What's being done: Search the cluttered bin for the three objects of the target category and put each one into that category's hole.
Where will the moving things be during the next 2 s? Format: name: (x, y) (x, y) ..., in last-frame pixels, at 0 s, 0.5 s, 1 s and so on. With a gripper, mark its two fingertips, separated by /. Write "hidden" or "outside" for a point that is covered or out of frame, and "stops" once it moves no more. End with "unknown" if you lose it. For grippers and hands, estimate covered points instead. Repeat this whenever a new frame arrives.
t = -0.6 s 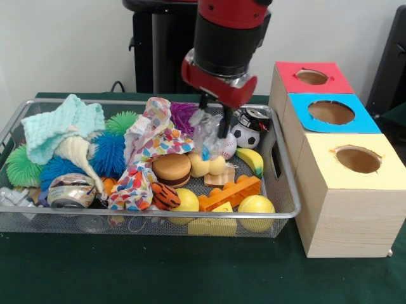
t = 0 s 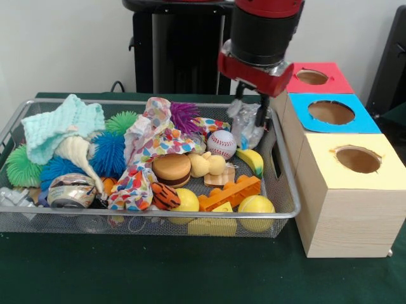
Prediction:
clear plastic wrapper with blue piece: (246, 125) (295, 109) (305, 73) (301, 68) (304, 88)
gripper: (249, 122)/(237, 116) (298, 109)/(285, 105) (310, 71)/(296, 67) (304, 66)/(289, 61) (304, 89)/(290, 84)

